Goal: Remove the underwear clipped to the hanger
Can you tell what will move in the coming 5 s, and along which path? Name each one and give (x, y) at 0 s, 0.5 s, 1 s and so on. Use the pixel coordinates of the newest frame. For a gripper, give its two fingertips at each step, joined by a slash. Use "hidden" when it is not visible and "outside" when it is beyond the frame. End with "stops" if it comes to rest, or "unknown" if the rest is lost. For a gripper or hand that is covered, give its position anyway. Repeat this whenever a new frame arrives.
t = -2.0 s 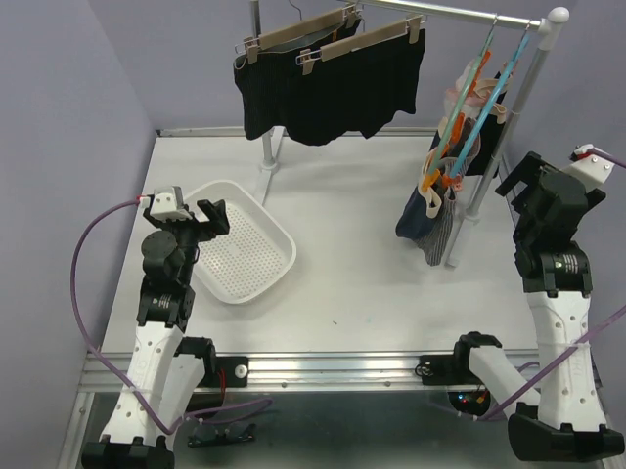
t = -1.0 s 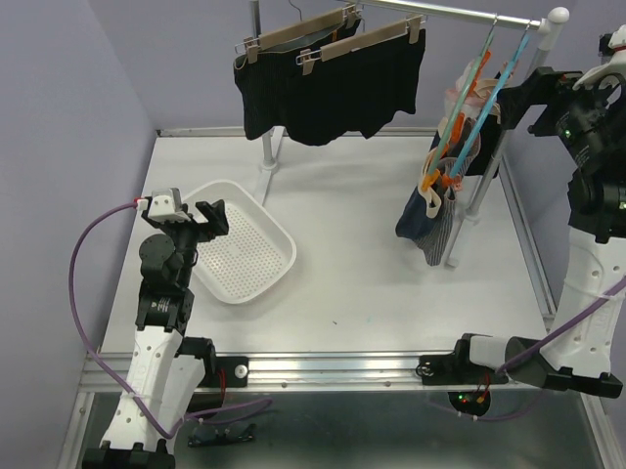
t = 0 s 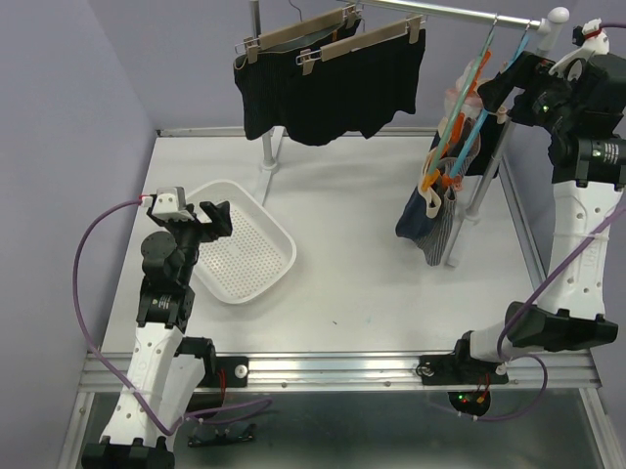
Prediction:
blue clip hanger: (486, 115) (486, 115) (484, 115) (481, 115) (481, 113) (484, 113) (488, 112) (493, 108) (485, 122) (481, 136) (478, 129)
grey striped underwear: (445, 207) (445, 207) (443, 207) (439, 207) (440, 204) (448, 202) (454, 200) (458, 200) (453, 215) (449, 229) (447, 222)
black underwear with beige trim: (486, 132) (486, 132) (485, 133) (485, 135) (489, 134) (492, 130) (494, 125) (495, 117) (490, 120) (482, 123) (476, 132)
robot's right gripper: (482, 86)/(517, 96) (477, 89)/(507, 99) (469, 88)/(495, 99) (470, 90)/(489, 102) (474, 89)/(485, 99) (476, 92)/(479, 95) (481, 93)/(482, 95) (485, 85)/(486, 86) (479, 98)/(480, 99) (471, 126)/(471, 126) (469, 117)/(469, 118)

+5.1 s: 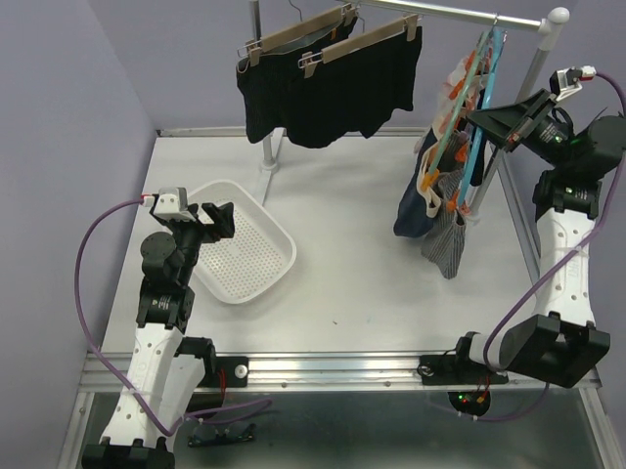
blue clip hanger: (477, 127) (464, 123) (447, 120) (445, 119) (464, 132) (461, 152) (449, 188) (438, 221) (427, 246) (424, 262) (424, 262)
grey striped underwear: (447, 221) (440, 223) (419, 212) (427, 213) (432, 220) (426, 231) (424, 258) (419, 278) (414, 289) (413, 298) (413, 298)
black underwear with beige trim: (474, 135) (459, 135) (442, 129) (440, 122) (456, 125) (455, 142) (441, 172) (428, 198) (405, 207) (398, 223) (399, 225)
green clip hanger with underwear: (444, 128) (436, 125) (420, 119) (415, 121) (420, 124) (416, 119) (413, 115) (415, 115) (418, 109) stops
robot's left gripper: (197, 204)/(230, 203) (197, 204)/(231, 203) (199, 205)/(232, 204) (201, 206)/(233, 204) (204, 205)/(236, 205) (205, 205)/(237, 205) (212, 198)/(244, 204) (261, 201)/(285, 235) (327, 194)/(338, 238) (389, 187)/(389, 223) (413, 185)/(410, 219)
robot's right gripper: (470, 109)/(470, 110) (457, 108)/(456, 109) (438, 99)/(438, 100) (429, 99)/(429, 100) (454, 124)/(454, 124) (452, 135)/(452, 136) (440, 179)/(441, 180) (424, 232)/(424, 232) (419, 258)/(419, 258) (416, 272)/(416, 272) (416, 273)/(416, 273)

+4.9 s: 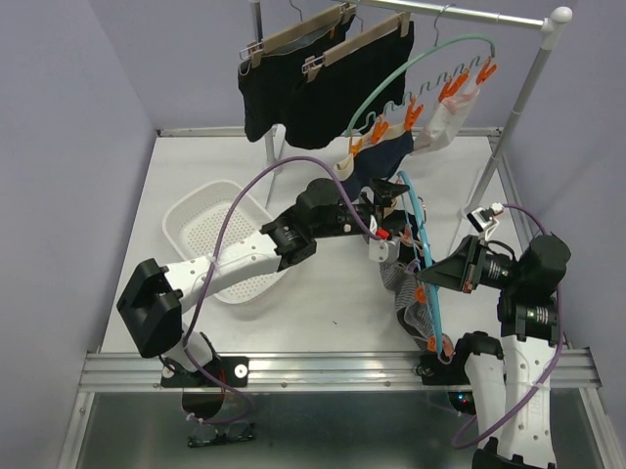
blue clip hanger: (424, 262) (424, 263) (425, 261) (422, 266) (412, 271) (397, 267) (387, 255) (371, 237) (369, 217) (367, 213) (362, 221)
grey striped underwear: (413, 298) (414, 298) (414, 298) (407, 310) (399, 330) (396, 342) (400, 325) (388, 300) (392, 274) (391, 277) (383, 292)
black underwear with beige trim: (399, 225) (401, 227) (402, 225) (400, 240) (381, 257) (348, 261) (328, 264) (317, 265) (317, 264) (316, 264) (312, 263)
robot's left gripper: (409, 189)/(406, 223) (419, 184)/(416, 215) (427, 184)/(425, 208) (429, 200)/(429, 200) (401, 195)/(401, 196) (372, 191)/(372, 192) (338, 190)/(339, 191) (300, 190)/(300, 192) (292, 178)/(293, 179) (297, 191)/(298, 192) (301, 196)/(302, 198)
robot's right gripper: (416, 273)/(416, 273) (416, 274)/(416, 274) (418, 271)/(418, 271) (420, 269)/(419, 270) (427, 258)/(422, 253) (431, 230)/(437, 210) (444, 206)/(476, 181) (461, 212)/(501, 182) (442, 245)/(472, 208) (442, 233)/(472, 206) (436, 234)/(461, 207)

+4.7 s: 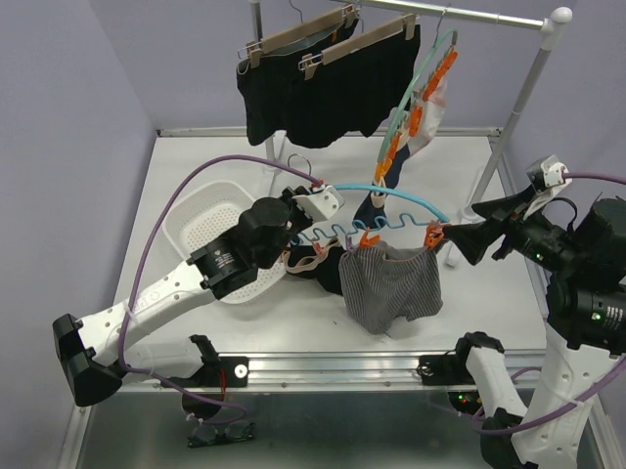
blue clip hanger: (366, 215) (359, 225) (352, 235) (358, 230) (383, 206) (381, 205) (383, 204) (387, 202) (391, 200) (396, 197) (400, 197)
grey striped underwear: (389, 285) (379, 297) (369, 308) (376, 299) (419, 257) (413, 262) (417, 245) (418, 247) (421, 248) (424, 248) (426, 251)
black underwear with beige trim: (316, 265) (309, 262) (302, 259) (306, 258) (335, 263) (335, 273) (335, 273) (336, 273) (338, 272) stops
robot's left gripper: (298, 193)/(299, 194) (296, 194)/(297, 195) (292, 188)/(293, 189) (303, 183)/(304, 184) (322, 188)/(324, 190) (324, 198)/(325, 200) (326, 199)/(328, 200) (329, 199)/(330, 200) (334, 199)/(335, 200) (338, 197)/(339, 199) (344, 198)/(346, 199)
robot's right gripper: (444, 224)/(472, 204) (437, 241)/(463, 202) (433, 271)/(454, 222) (433, 274)/(455, 231) (437, 257)/(464, 227) (463, 203)/(491, 193) (465, 195)/(489, 187) (461, 206)/(481, 200) (468, 196)/(485, 191) (467, 192)/(482, 188) (469, 185)/(483, 182)

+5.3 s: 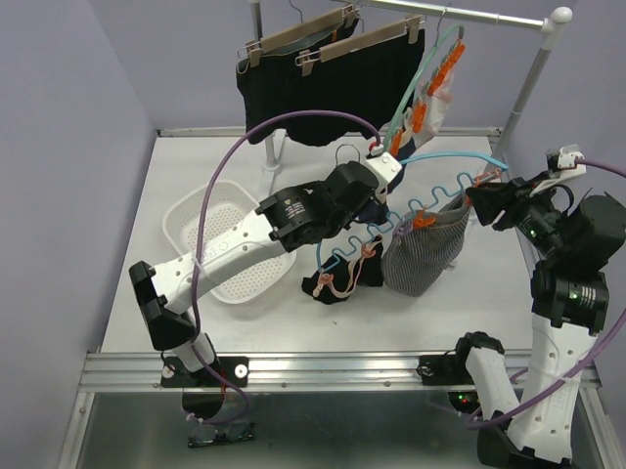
blue clip hanger: (402, 196) (404, 193) (411, 188) (411, 189) (412, 189) (413, 188) (407, 191) (412, 186) (427, 177) (432, 176) (437, 174)
grey striped underwear: (424, 250) (428, 247) (432, 241) (433, 243) (431, 245) (402, 266) (402, 266) (402, 266) (412, 260) (415, 259) (418, 258)
black underwear with beige trim: (342, 273) (344, 273) (352, 273) (352, 273) (352, 273) (350, 275) (348, 275) (350, 275) (362, 275) (366, 275) (370, 275)
robot's left gripper: (345, 199)/(346, 200) (346, 198)/(348, 199) (353, 195)/(354, 196) (354, 197)/(355, 198) (356, 197)/(357, 198) (356, 197)/(358, 199) (348, 199)/(350, 200) (353, 198)/(355, 199) (372, 193)/(373, 194) (374, 193)/(376, 194) (379, 192)/(380, 193)
robot's right gripper: (470, 185)/(486, 182) (474, 186)/(495, 182) (472, 184)/(495, 181) (476, 176)/(494, 174) (480, 179)/(487, 178) (472, 180)/(498, 177) (458, 211)/(498, 196) (425, 256)/(449, 232) (429, 229)/(452, 214) (431, 221)/(451, 210) (431, 221)/(450, 209)

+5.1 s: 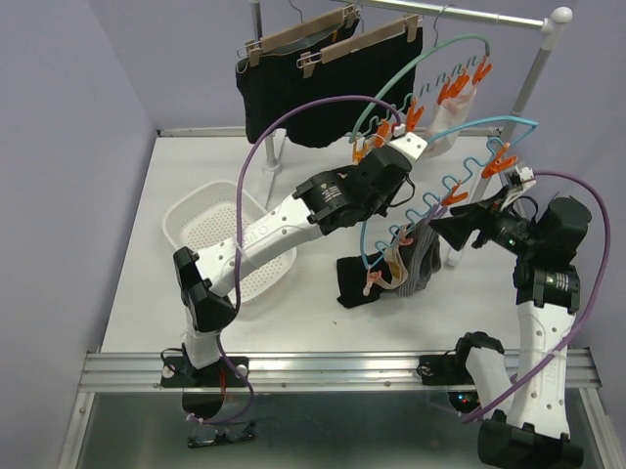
grey striped underwear: (419, 258) (422, 257) (422, 257) (422, 259) (422, 263) (417, 261) (418, 256) (423, 255) (425, 250) (428, 240) (428, 238)
black underwear with beige trim: (371, 275) (374, 275) (374, 275) (374, 275) (373, 277) (369, 277) (367, 273) (372, 274) (376, 271) (380, 266) (383, 268)
robot's right gripper: (431, 220)/(449, 209) (431, 211)/(447, 201) (426, 208)/(438, 201) (428, 211)/(436, 205) (424, 218)/(445, 204) (425, 222)/(442, 212) (427, 216)/(445, 206) (428, 214)/(446, 205) (426, 204)/(442, 198) (437, 196)/(441, 195) (430, 205)/(457, 192)

